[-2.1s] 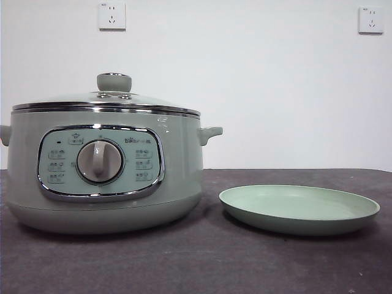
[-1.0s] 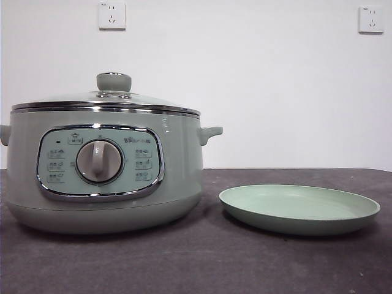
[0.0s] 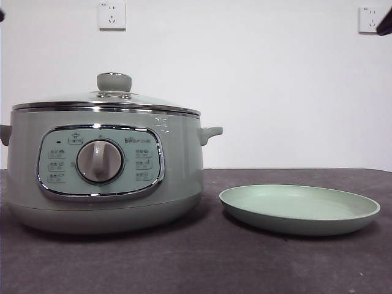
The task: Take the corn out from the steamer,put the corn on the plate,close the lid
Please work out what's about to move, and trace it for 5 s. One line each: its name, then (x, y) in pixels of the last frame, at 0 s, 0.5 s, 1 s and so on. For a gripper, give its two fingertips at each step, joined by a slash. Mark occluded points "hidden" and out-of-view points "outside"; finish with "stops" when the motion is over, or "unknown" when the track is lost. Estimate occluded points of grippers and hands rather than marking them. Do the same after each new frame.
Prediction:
glass lid with knob: (107, 98) (107, 98) (107, 98) (107, 98) (107, 98) (88, 63) (55, 0) hidden hidden hidden hidden
left gripper: (0, 21)/(3, 16) (25, 22)/(34, 13) (50, 46)/(82, 18) (98, 74)/(132, 56) (100, 92)/(134, 84) (103, 91)/(130, 86) outside outside outside outside outside
right gripper: (377, 30)/(380, 34) (348, 20)/(369, 38) (335, 17)/(376, 52) (334, 17)/(376, 53) (332, 16)/(372, 52) (280, 14)/(318, 53) (168, 29)/(208, 65) (120, 76)/(164, 99) (94, 134)/(138, 146) (98, 152)/(116, 154) (110, 123)/(129, 119)

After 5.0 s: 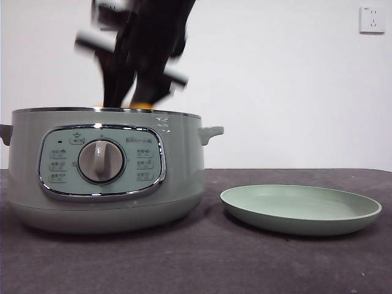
glass lid with knob: hidden (48, 10) (60, 16) (65, 18) (65, 18) (67, 18) (81, 39) (100, 73) (108, 93) (107, 98) (107, 98)
yellow corn cob: (124, 115) (215, 68) (294, 92) (317, 162) (296, 193) (291, 198) stops
left gripper: outside outside outside outside outside outside (81, 37)/(112, 36) (94, 57)/(124, 56) (104, 83)/(133, 80) (100, 83)/(134, 75) outside
right gripper: (110, 122)/(129, 118) (197, 75)/(216, 68) (274, 103)/(294, 91) (297, 173)/(318, 162) (277, 200)/(298, 191) (268, 191)/(295, 186) (273, 132)/(306, 132) (309, 76)/(342, 78) (337, 62)/(373, 64) (339, 63)/(374, 64) outside

